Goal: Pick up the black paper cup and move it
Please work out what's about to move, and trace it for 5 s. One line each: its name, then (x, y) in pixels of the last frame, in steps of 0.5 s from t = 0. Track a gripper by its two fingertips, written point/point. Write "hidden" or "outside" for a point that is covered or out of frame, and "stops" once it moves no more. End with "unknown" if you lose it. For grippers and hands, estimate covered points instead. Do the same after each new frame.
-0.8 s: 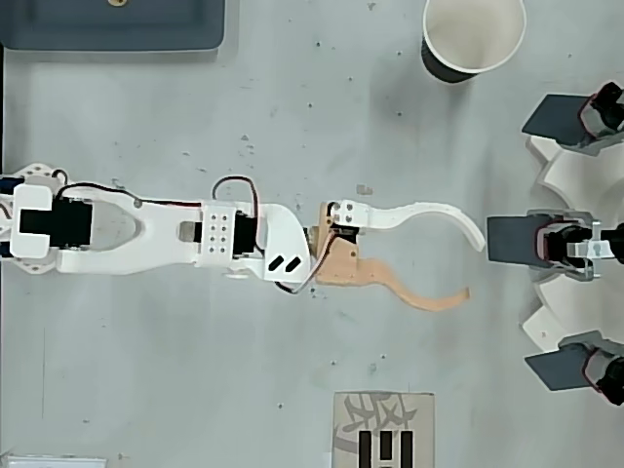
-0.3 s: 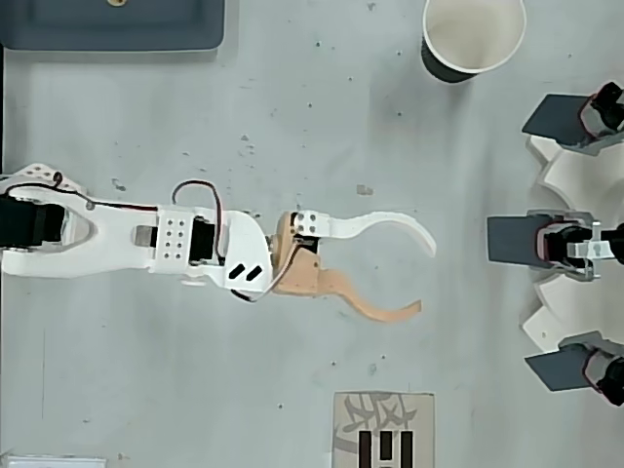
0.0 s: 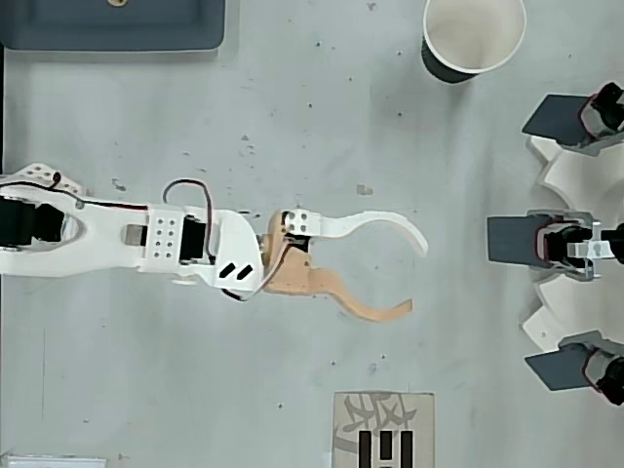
gripper: (387, 269)/(388, 254) (366, 254)/(367, 234) (356, 227)/(356, 204) (328, 209)/(326, 184) (316, 176)/(309, 136) (309, 156)/(293, 88) (347, 123)/(326, 52) (393, 95)/(369, 22) (431, 76)/(407, 4) (461, 69)/outside (478, 59)/outside

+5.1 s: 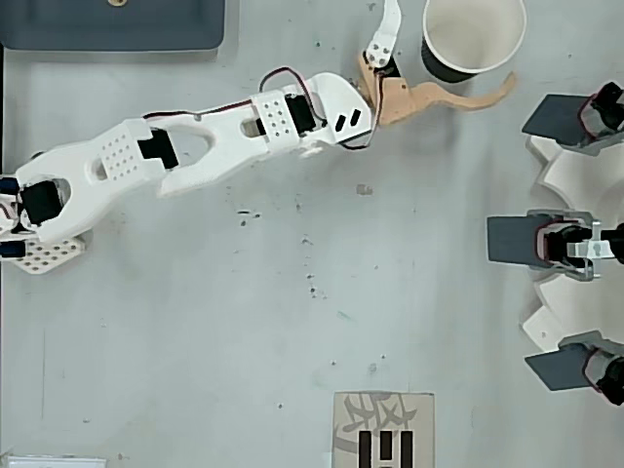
black paper cup with white interior: (470, 30) (470, 30) (470, 30) (471, 32) (474, 38) (469, 40) (448, 48) (404, 66) (368, 94) (338, 129) (349, 172)
gripper: (477, 55)/outside (476, 47)/outside (479, 47)/outside (484, 43)/(472, 11) (483, 44)/(475, 22) (479, 45)/(473, 30) (457, 49)/(451, 33) (409, 69)/(403, 53) (371, 97)/(366, 81) (346, 139)/(342, 122) (342, 192)/(341, 176)

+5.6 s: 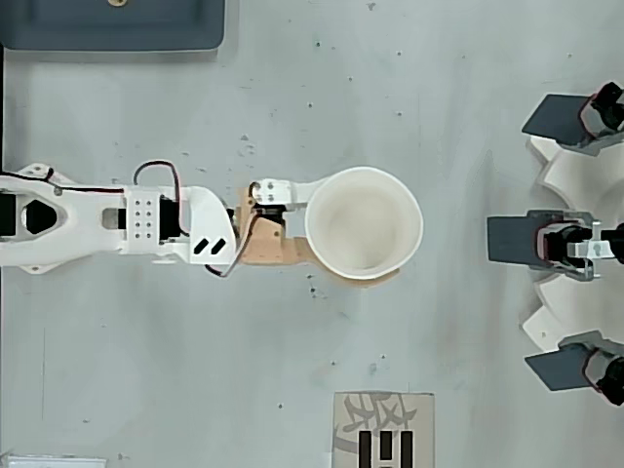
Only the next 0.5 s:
black paper cup with white interior: (363, 223) (397, 231)
gripper: (368, 231)/(368, 214) (400, 238)/(400, 221)

